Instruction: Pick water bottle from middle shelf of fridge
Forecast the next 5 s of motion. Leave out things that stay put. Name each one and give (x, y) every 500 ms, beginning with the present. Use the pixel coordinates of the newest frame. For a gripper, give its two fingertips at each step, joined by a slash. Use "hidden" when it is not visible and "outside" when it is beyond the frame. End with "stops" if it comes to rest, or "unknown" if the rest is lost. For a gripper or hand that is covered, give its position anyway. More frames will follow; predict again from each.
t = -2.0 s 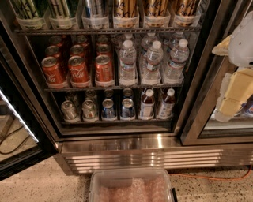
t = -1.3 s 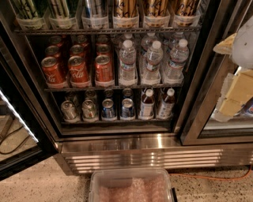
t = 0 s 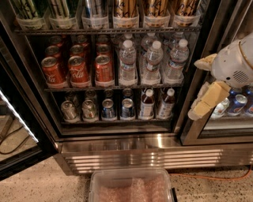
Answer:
robot gripper with yellow fingers: (191, 116)/(195, 64) (188, 118)/(197, 61) (186, 120)/(199, 58) (182, 118)/(202, 53) (177, 108)/(206, 43) (169, 108)/(194, 51) (158, 105)/(182, 55) (159, 105)/(183, 55) (160, 106)/(184, 51) (158, 96)/(185, 37) (159, 89)/(188, 32)

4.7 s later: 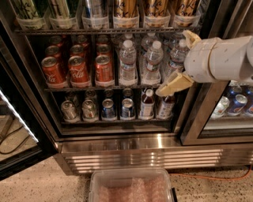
robot gripper with yellow fingers: (157, 92)/(185, 32) (160, 88)/(190, 31) (163, 83)/(195, 30) (163, 80)/(192, 35) (162, 79)/(187, 42) (162, 81)/(188, 44) (162, 82)/(188, 45) (161, 83)/(188, 45) (159, 86)/(188, 45) stops

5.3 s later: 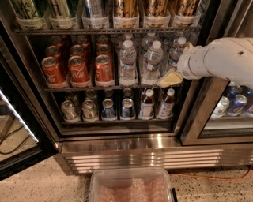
clear water bottle: (175, 60) (175, 60) (174, 60) (173, 60) (173, 60) (173, 60) (172, 60) (169, 62) (165, 63) stops
clear water bottle: (153, 63) (153, 63) (153, 63) (153, 63) (153, 63) (153, 63) (153, 63) (150, 63) (144, 62) (144, 61) (143, 60)
robot gripper with yellow fingers: (158, 84)/(187, 44) (162, 77)/(186, 45) (166, 69)/(185, 46) (168, 64)/(184, 47) (167, 64)/(183, 46) (167, 64)/(183, 46) (166, 65)/(181, 47) (160, 68)/(176, 49) (149, 70)/(167, 50) (151, 67)/(167, 51) (151, 64)/(166, 50)

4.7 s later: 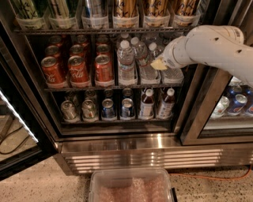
clear water bottle: (165, 62) (165, 62) (166, 61) (167, 60) (172, 59) (181, 63) (198, 71) (197, 72) (210, 83) (206, 83) (202, 84)
clear water bottle: (144, 60) (142, 60) (143, 62) (145, 65) stops
clear water bottle: (172, 50) (172, 50) (172, 50) (172, 50) (173, 51) (174, 54) (176, 62) stops
robot gripper with yellow fingers: (151, 65)/(167, 50) (151, 63)/(166, 50) (151, 61)/(168, 48) (153, 58)/(172, 46) (159, 56)/(179, 46) (171, 58)/(192, 49) (187, 66)/(211, 59) (186, 67)/(211, 59) (198, 78)/(224, 69) (194, 78)/(221, 69) (191, 78)/(217, 69)

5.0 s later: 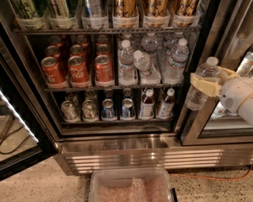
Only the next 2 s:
clear water bottle: (202, 84) (194, 86) (186, 88) (177, 89) (168, 90)
robot gripper with yellow fingers: (191, 78)/(217, 69) (184, 79)/(210, 71) (176, 81)/(202, 73) (168, 81)/(194, 73) (159, 81)/(185, 73)

